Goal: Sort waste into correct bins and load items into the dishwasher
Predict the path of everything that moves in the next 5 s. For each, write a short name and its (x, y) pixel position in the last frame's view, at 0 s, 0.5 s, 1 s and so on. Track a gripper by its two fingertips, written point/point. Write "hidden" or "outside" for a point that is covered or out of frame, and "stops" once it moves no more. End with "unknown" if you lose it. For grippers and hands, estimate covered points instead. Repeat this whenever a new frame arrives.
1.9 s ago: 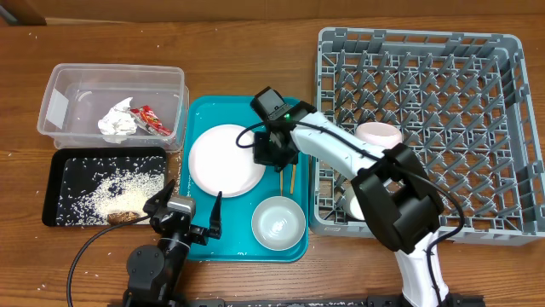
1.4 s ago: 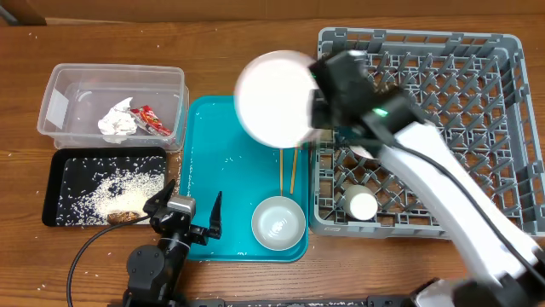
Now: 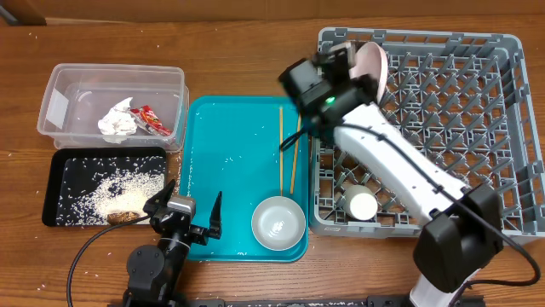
white bowl: (278, 223) (278, 223) (278, 223) (268, 187) hidden hidden (471, 115) (471, 115) (475, 117) (472, 115) (476, 117)
robot's right gripper: (354, 95)/(372, 90) (280, 180)/(296, 170) (284, 209)/(291, 201) (287, 179)/(287, 179) (435, 131)/(436, 131) (490, 130)/(490, 130) (483, 131)/(483, 131) (487, 130)/(487, 130) (495, 133)/(495, 134) (477, 123)/(477, 123) (490, 127)/(490, 127)

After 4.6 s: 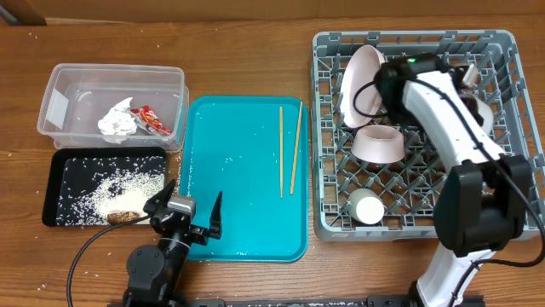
white bowl: (471, 115) (478, 117) (485, 120) (489, 121) hidden hidden (433, 150) stops
wooden chopstick: (281, 152) (281, 152) (281, 152) (281, 152) (281, 152) (281, 152) (281, 152) (281, 156) (289, 136) (318, 107) (329, 121)
robot's right gripper: (484, 124)/(484, 124) (482, 125)/(483, 125) (483, 124)/(483, 124) (483, 128)/(483, 128) (469, 132)/(472, 132) (406, 114)/(423, 116) (268, 140)/(286, 136) (274, 157)/(289, 156) (288, 159)/(288, 159) (331, 101)/(331, 101) (299, 122)/(319, 117)

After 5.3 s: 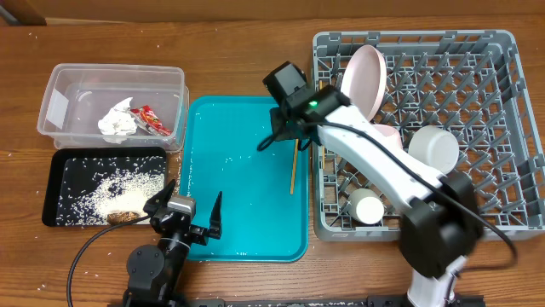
pink plate: (363, 86) (363, 86) (363, 86) (373, 87) (385, 87) (393, 88) stops
white bowl: (433, 150) (433, 150) (433, 150) (445, 149) (458, 148) (467, 147) stops
wooden chopstick: (322, 126) (322, 126) (322, 126) (332, 128) (344, 131) (352, 132) stops
wooden chopstick: (296, 148) (308, 153) (310, 153) (310, 153) (310, 153) (310, 153) (310, 153) (310, 153) (310, 153) (309, 153) (304, 154)
grey dish rack: (427, 135) (427, 135) (427, 135) (434, 134) (444, 133) (450, 133) stops
robot's right gripper: (281, 127)/(301, 124) (289, 152)/(289, 152) (286, 150)/(298, 148) (319, 130)/(331, 129) (312, 136)/(312, 136) (318, 135)/(318, 135) (300, 146)/(300, 145) (320, 135)/(321, 135) (299, 144)/(299, 144) (319, 133)/(319, 133) (309, 144)/(309, 144)

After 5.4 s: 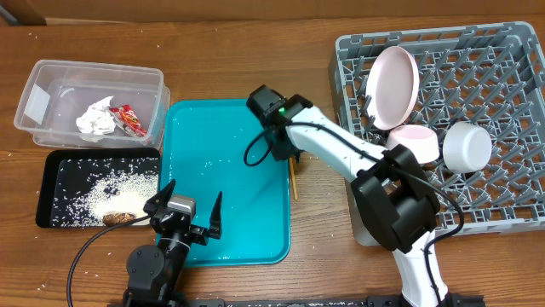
wooden chopstick: (290, 155) (290, 156) (290, 156) (290, 156) (290, 156) (290, 156) hidden hidden (276, 157) stops
teal tray: (224, 182) (224, 182) (224, 182) (224, 182) (224, 182) (223, 182) (216, 186) (205, 188) (193, 190) stops
clear plastic bin: (92, 105) (92, 105) (92, 105) (92, 105) (92, 105) (91, 105) (86, 105) (78, 104) (71, 104) stops
black tray with rice: (99, 188) (99, 188) (99, 188) (99, 188) (99, 188) (98, 188) (91, 189) (79, 191) (68, 193) stops
robot's right gripper: (291, 148)/(302, 143) (291, 158)/(300, 154) (270, 163)/(278, 159) (286, 151)/(299, 147) (265, 165)/(275, 161) (286, 150)/(296, 148) (273, 164)/(281, 161) (277, 161)/(281, 159) (258, 166)/(263, 163) (280, 137)/(290, 135) (275, 155)/(279, 154)

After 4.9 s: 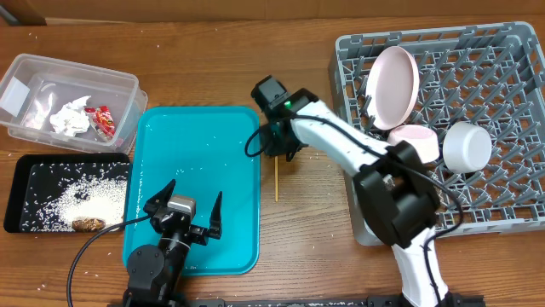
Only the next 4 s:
wooden chopstick: (276, 157) (292, 149) (333, 130) hidden hidden hidden hidden hidden hidden
robot's right gripper: (274, 151)/(283, 149) (295, 144)/(295, 144) (343, 106)/(343, 106) (354, 113)/(356, 112) (315, 126)/(357, 113) (330, 174)/(379, 142) (383, 143)/(441, 124) (367, 179)/(409, 165) (362, 187)/(402, 170)

